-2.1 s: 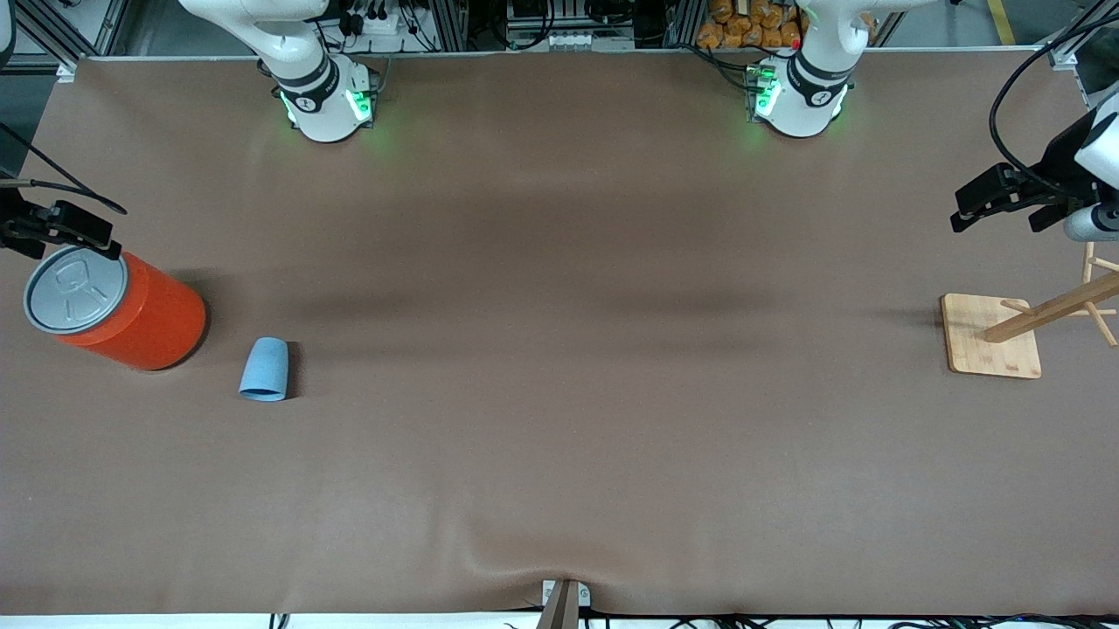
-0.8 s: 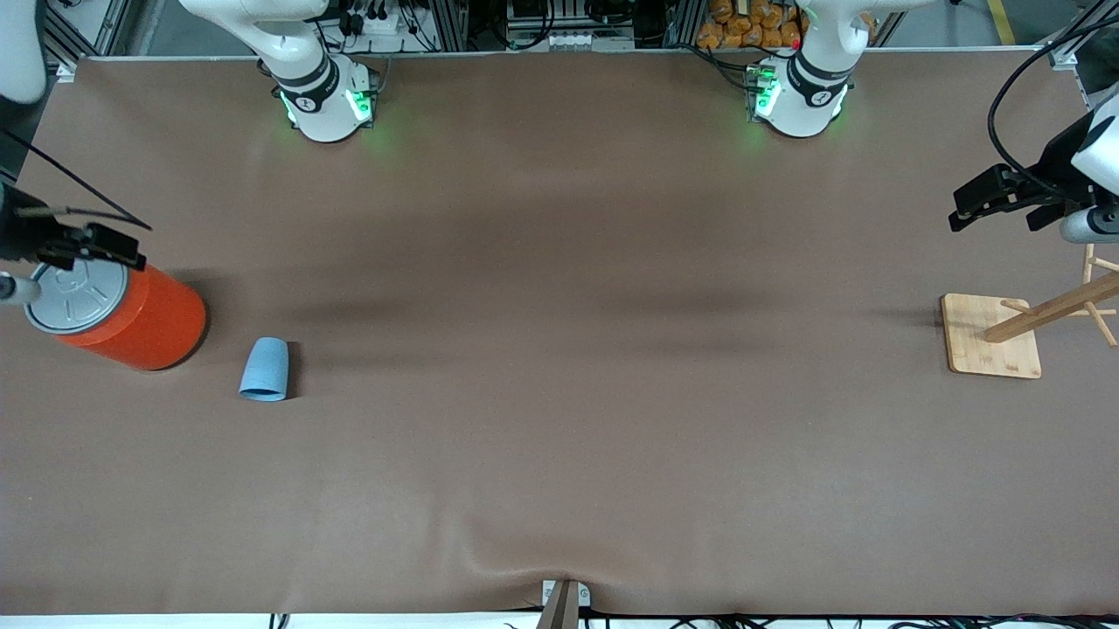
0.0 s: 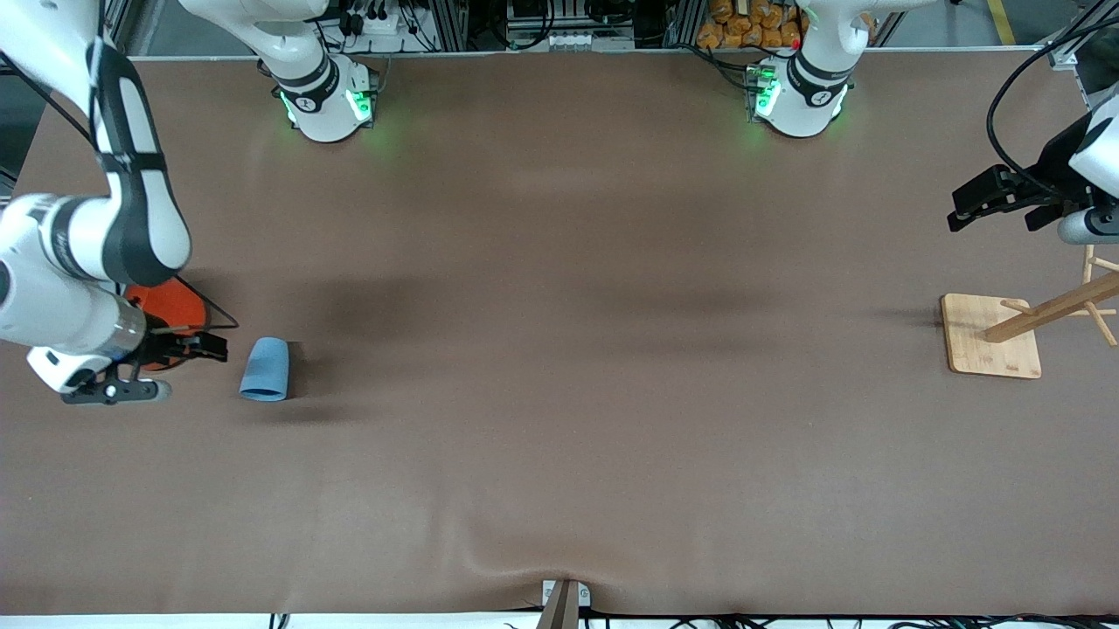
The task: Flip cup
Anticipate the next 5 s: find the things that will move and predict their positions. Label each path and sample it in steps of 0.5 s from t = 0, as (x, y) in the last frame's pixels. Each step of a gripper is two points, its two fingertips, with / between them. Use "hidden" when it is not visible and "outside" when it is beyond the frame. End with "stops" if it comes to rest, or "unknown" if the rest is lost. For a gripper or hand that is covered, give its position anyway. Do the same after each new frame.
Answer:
blue cup: (264, 370) (264, 370) (264, 370) (264, 370) (268, 361) (340, 343) (415, 326) (490, 309) (543, 297) (561, 294) (563, 292)
robot's right gripper: (170, 360)/(223, 357) (212, 379)/(261, 374) (240, 385)/(285, 380) (247, 384)/(284, 371) (261, 378)/(288, 347) (339, 364)/(358, 325) (444, 350)/(454, 309) (521, 323)/(528, 285) (557, 310)/(560, 275) (564, 312)/(566, 272) (567, 317)/(574, 277)

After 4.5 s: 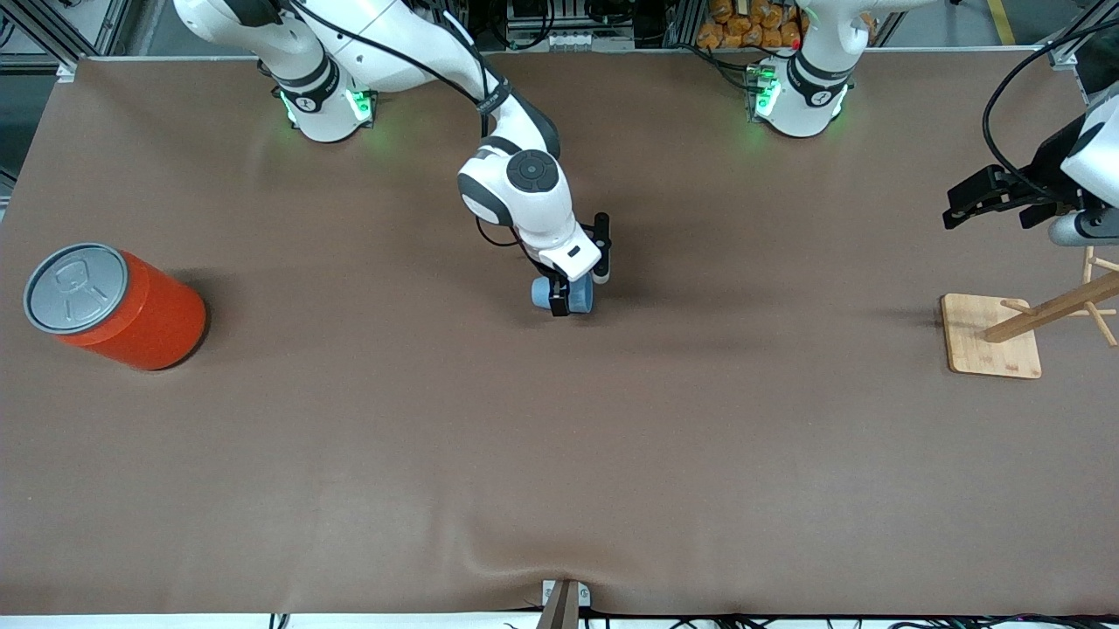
robot's left gripper: (948, 223)/(1019, 222) (948, 223)/(1018, 222) (906, 239)/(960, 245) (827, 270)/(859, 280) (748, 287)/(768, 294) (654, 287)/(678, 297) (630, 299)/(650, 308) (594, 296)/(614, 303) (576, 289)/(594, 297) (565, 286)/(583, 294) (568, 290)/(572, 293)
robot's right gripper: (564, 312)/(566, 272) (567, 317)/(574, 277) (538, 298)/(560, 258) (441, 296)/(480, 256) (278, 294)/(341, 263) (154, 269)/(223, 260) (105, 258)/(174, 260) (80, 232)/(152, 231) (72, 223)/(146, 219) (66, 214)/(138, 217) (79, 216)/(150, 219)

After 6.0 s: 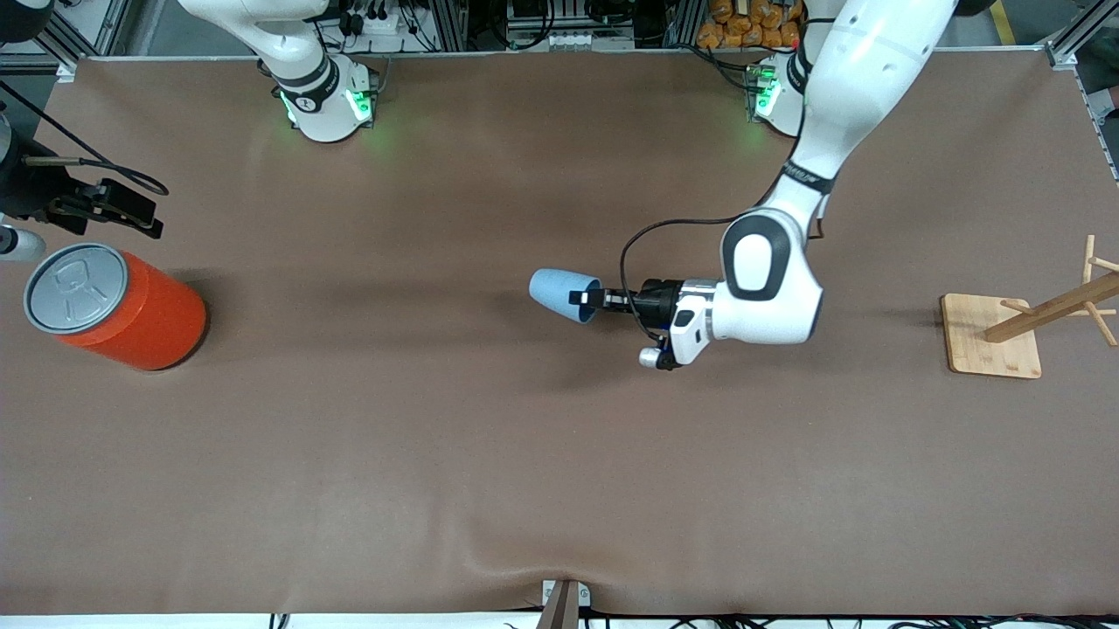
blue cup: (565, 294) (633, 300) (714, 306) (796, 312) (830, 315) (815, 317) stops
robot's left gripper: (569, 297)/(570, 297) (630, 300)/(632, 300) (759, 308)/(761, 308) (831, 316)/(834, 316) (819, 309)/(822, 309) (797, 317)/(815, 317) (792, 310)/(839, 310) (817, 302)/(871, 302) (864, 303)/(923, 302) (922, 260)/(985, 256) (986, 195)/(1062, 188)
robot's right gripper: (88, 228)/(157, 231) (94, 229)/(161, 231) (88, 227)/(155, 230) (87, 227)/(155, 230) (86, 228)/(154, 232) (81, 228)/(149, 232) (66, 225)/(134, 231) stops

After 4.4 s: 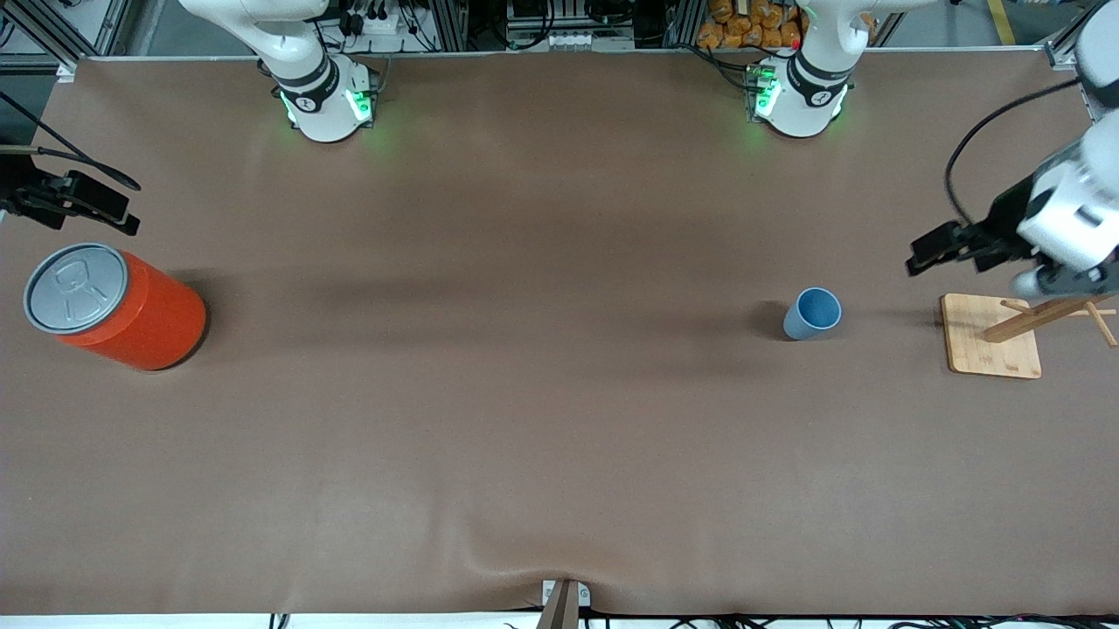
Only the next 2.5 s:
robot's left gripper: (910, 272)/(972, 268) (979, 198)/(1053, 191) (982, 208)/(1057, 202) (991, 215)/(1065, 207) stops

